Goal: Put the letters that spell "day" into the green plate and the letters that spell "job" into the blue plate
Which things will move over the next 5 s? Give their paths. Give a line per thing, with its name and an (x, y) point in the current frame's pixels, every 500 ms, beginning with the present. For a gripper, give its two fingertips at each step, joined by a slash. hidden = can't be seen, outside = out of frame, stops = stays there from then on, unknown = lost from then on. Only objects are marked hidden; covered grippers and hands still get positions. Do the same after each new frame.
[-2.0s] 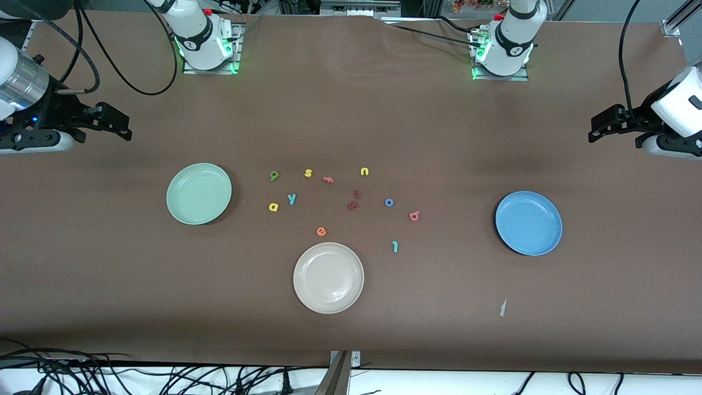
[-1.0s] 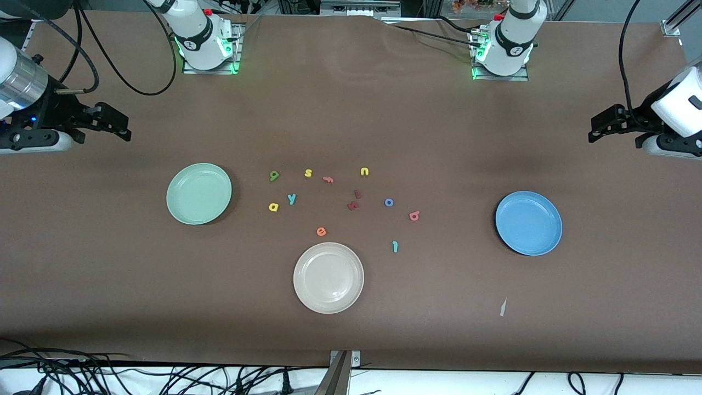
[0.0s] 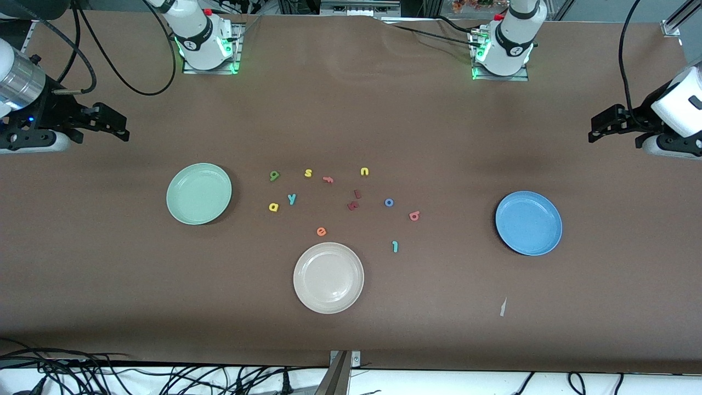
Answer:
robot's left gripper: (590, 139)/(633, 144) (590, 139)/(633, 144) (589, 139)/(632, 144) (578, 153)/(620, 159) (521, 183)/(558, 191) (446, 207)/(478, 214) (407, 219)/(436, 224) (404, 220)/(431, 225) (402, 213)/(425, 218) stops
robot's right gripper: (84, 139)/(126, 138) (87, 139)/(129, 137) (99, 138)/(141, 134) (156, 174)/(192, 169) (216, 194)/(249, 196) (246, 212)/(272, 216) (258, 206)/(278, 211) (264, 204)/(281, 209) (269, 206)/(278, 208) (259, 212)/(267, 214) (208, 202)/(217, 204)

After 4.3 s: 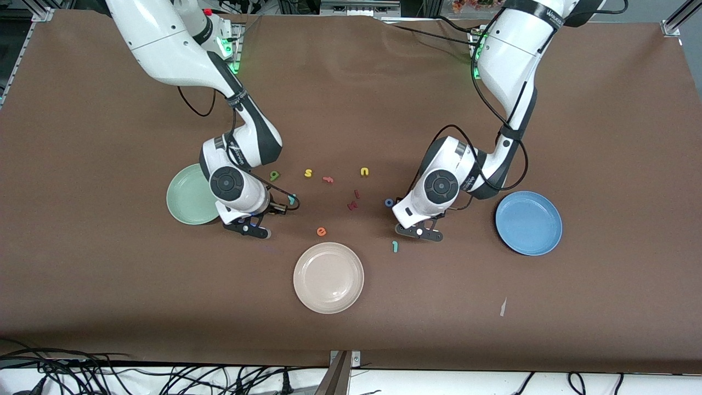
teal letter y: (292, 199) (292, 199) (292, 199) (292, 199) (292, 199) hidden hidden (292, 199) (289, 206) (260, 214) hidden
robot's left gripper: (404, 210)/(423, 214) (406, 211)/(423, 214) (408, 211)/(422, 214) (410, 213)/(419, 215) (410, 216)/(419, 217) (445, 223)/(455, 225) (504, 227)/(514, 231) (523, 225)/(540, 234) (462, 221)/(492, 230) (403, 216)/(433, 217) (375, 209)/(402, 207)
robot's right gripper: (268, 209)/(275, 211) (222, 206)/(230, 208) (197, 198)/(208, 199) (187, 200)/(217, 202) (229, 196)/(256, 204) (266, 192)/(290, 204) (277, 192)/(300, 205) (284, 192)/(305, 202) (291, 199)/(297, 202) (262, 212)/(269, 215) (210, 199)/(218, 201)

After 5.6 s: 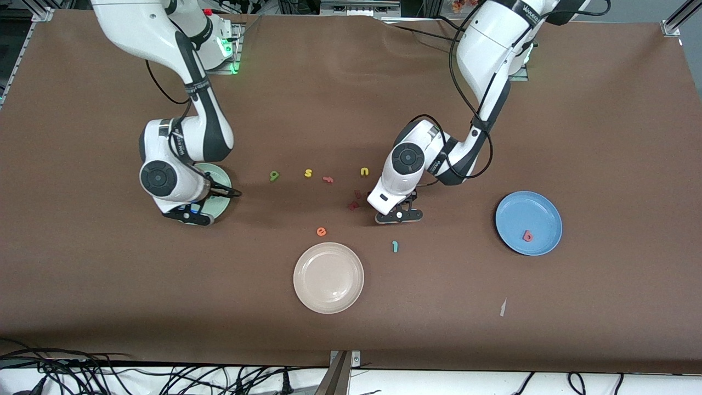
green letter d: (274, 176) hidden hidden hidden hidden hidden (272, 177) hidden hidden (202, 180) (202, 180)
robot's left gripper: (378, 204)/(396, 203) (383, 202)/(395, 201) (388, 201)/(396, 200) (440, 213)/(449, 214) (507, 226)/(516, 230) (518, 224)/(537, 234) (461, 232)/(491, 242) (406, 246)/(435, 248) (387, 245)/(416, 245) (388, 247)/(411, 247) (388, 248)/(402, 248)
robot's right gripper: (202, 186)/(225, 192) (242, 177)/(268, 190) (259, 170)/(279, 187) (262, 167)/(280, 184) (265, 168)/(276, 179) (267, 167)/(278, 178) (273, 172)/(278, 177) (248, 171)/(254, 176) (183, 172)/(190, 176) (180, 176)/(196, 182) (158, 168)/(192, 177)

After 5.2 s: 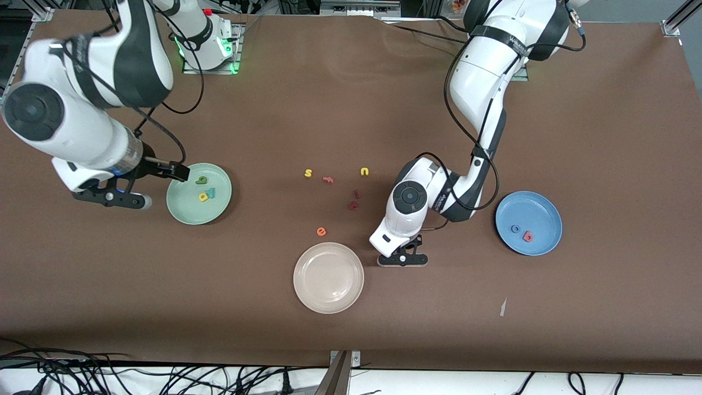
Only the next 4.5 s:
robot's left gripper: (392, 248)/(396, 248) (404, 250)/(408, 250) (478, 246)/(481, 247) (530, 231)/(533, 233) (539, 224)/(560, 233) (571, 198)/(608, 206) (595, 180)/(636, 181) (611, 146)/(657, 148) (592, 135)/(638, 139) (595, 132)/(641, 136)
robot's right gripper: (143, 170)/(181, 177) (118, 177)/(161, 180) (96, 162)/(139, 156) (83, 144)/(124, 142) (65, 129)/(108, 130) (69, 143)/(111, 143) stops

